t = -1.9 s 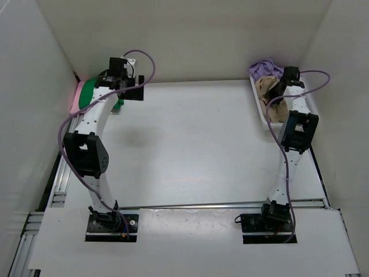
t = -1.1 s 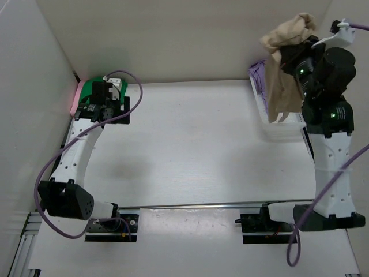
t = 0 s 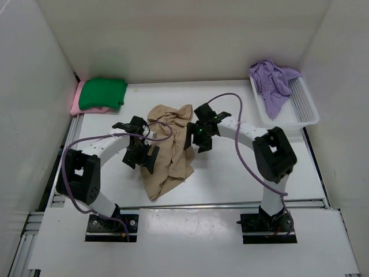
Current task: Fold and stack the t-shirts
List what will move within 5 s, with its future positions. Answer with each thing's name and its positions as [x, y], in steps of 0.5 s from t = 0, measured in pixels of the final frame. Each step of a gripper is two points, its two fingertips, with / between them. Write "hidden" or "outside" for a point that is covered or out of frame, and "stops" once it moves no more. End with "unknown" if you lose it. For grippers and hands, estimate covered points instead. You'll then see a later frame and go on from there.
tan t-shirt: [168, 150] [166, 147] [152, 135] [153, 134] [154, 133] [158, 134] [162, 134] [163, 133] [163, 133] [176, 133] [186, 129]
robot's left gripper: [136, 168]/[152, 172] [142, 171]/[142, 171] [118, 139]/[134, 141] [125, 151]/[140, 158] [131, 157]/[131, 157] [195, 125]/[208, 136] [152, 144]/[166, 152] [129, 161]/[144, 169] [133, 162]/[133, 162] [97, 106]/[97, 106] [91, 111]/[91, 111]
robot's right gripper: [185, 149]/[197, 151] [190, 159]/[190, 159] [219, 153]/[219, 153] [210, 161]/[213, 162] [210, 160]/[214, 161] [233, 148]/[237, 151] [235, 160]/[243, 166] [206, 146]/[213, 148] [197, 150]/[197, 150] [245, 113]/[245, 113] [251, 135]/[251, 135]

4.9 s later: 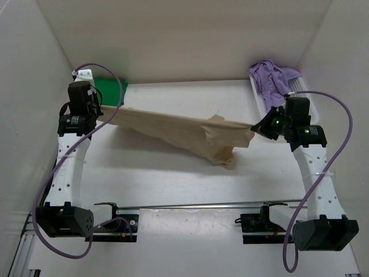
tan t-shirt: [187, 134] [181, 112] [190, 95] [188, 128] [184, 147] [182, 148] [182, 148] [182, 148] [180, 145] [178, 142] [178, 142]
robot's left gripper: [90, 107]/[90, 107] [98, 58]/[98, 58] [97, 55]/[97, 55] [113, 153]/[113, 153] [112, 171]/[112, 171] [112, 172]/[112, 172] [112, 173]/[112, 173] [110, 174]/[110, 174] [108, 168]/[108, 168] [109, 166]/[109, 166] [108, 163]/[109, 163]
robot's right gripper: [253, 128]/[253, 128] [257, 59]/[257, 59] [269, 68]/[269, 68] [245, 170]/[245, 170] [244, 182]/[244, 182] [242, 170]/[250, 176] [238, 190]/[244, 195] [237, 193]/[237, 193] [240, 160]/[240, 160] [240, 151]/[240, 151] [236, 145]/[236, 145]

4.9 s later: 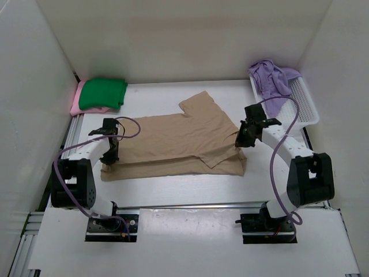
tan t-shirt: [178, 142] [177, 142] [177, 142] [177, 142] [177, 142] [179, 151] [180, 160] [180, 162] stops
robot's left gripper: [108, 164]/[108, 164] [102, 156]/[109, 157] [87, 154]/[101, 154] [81, 156]/[99, 150] [102, 179]/[110, 176] [107, 180]/[107, 180] [102, 200]/[106, 199] [75, 158]/[92, 152] [93, 146]/[107, 141] [98, 143]/[112, 139] [103, 141]/[114, 138]
robot's right gripper: [237, 145]/[237, 145] [233, 142]/[233, 142] [231, 137]/[238, 139] [235, 164]/[247, 168] [238, 168]/[238, 168] [244, 175]/[244, 175] [250, 190]/[252, 192] [243, 132]/[255, 140] [210, 110]/[221, 115] [208, 113]/[208, 113] [210, 118]/[210, 118]

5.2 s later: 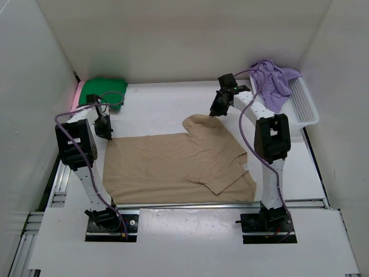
tan t-shirt: [180, 165] [178, 169] [178, 173] [179, 176] stops
robot's left gripper: [111, 139]/[111, 139] [110, 146]/[110, 146] [107, 158]/[107, 158] [106, 159]/[106, 159] [103, 166]/[107, 165] [98, 153]/[110, 152] [115, 165]/[122, 166] [134, 119]/[149, 123] [201, 156]/[208, 162] [208, 155]/[213, 160] [207, 158]/[211, 162]
robot's right gripper: [211, 115]/[211, 115] [222, 134]/[222, 134] [233, 157]/[233, 157] [236, 163]/[236, 163] [237, 172]/[237, 172] [235, 174]/[235, 174] [237, 174]/[237, 174] [234, 175]/[234, 175] stops

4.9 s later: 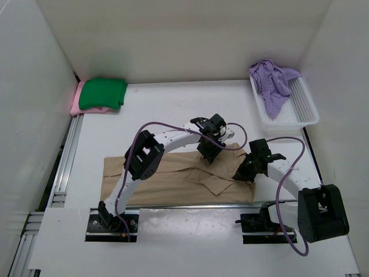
tan t-shirt: [179, 177] [180, 177] [180, 177] [180, 178] [180, 178] [180, 178] [180, 178] [180, 178] [180, 178] [180, 178] [174, 169]
robot's left gripper: [207, 158]/[212, 163] [210, 161]/[210, 161] [211, 156]/[211, 156] [204, 167]/[204, 167] [203, 157]/[203, 157] [201, 155]/[201, 155] [192, 149]/[199, 157] [167, 145]/[177, 153] [100, 165]/[113, 166] [97, 166]/[111, 167] [82, 162]/[101, 158]
robot's right gripper: [234, 178]/[234, 178] [234, 178]/[234, 178] [239, 173]/[239, 173] [241, 175]/[241, 175] [237, 160]/[237, 160] [238, 155]/[238, 155] [237, 150]/[243, 153] [233, 164]/[233, 164] [236, 162]/[236, 162] [241, 190]/[241, 190] [237, 177]/[237, 177]

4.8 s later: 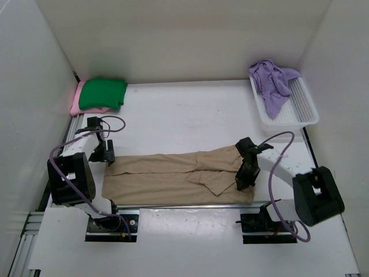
tan t-shirt: [179, 178] [166, 157] [160, 148] [160, 148] [164, 144] [170, 137] [170, 137] [170, 137] [176, 141] [181, 146] [182, 146]
robot's left gripper: [89, 167]/[108, 165] [79, 161]/[98, 156] [82, 155]/[101, 151] [84, 134]/[103, 129] [103, 160]/[122, 157] [112, 170]/[130, 172] [91, 153]/[113, 152] [88, 164]/[110, 162] [101, 166]/[121, 167] [145, 157]/[159, 166] [149, 191]/[159, 195]
robot's right gripper: [239, 189]/[239, 189] [220, 117]/[220, 117] [216, 105]/[216, 105] [206, 116]/[211, 122] [208, 105]/[208, 105] [212, 97]/[219, 105] [197, 167]/[208, 172] [166, 182]/[174, 187] [186, 192]/[186, 192] [202, 189]/[212, 194] [202, 192]/[211, 195]

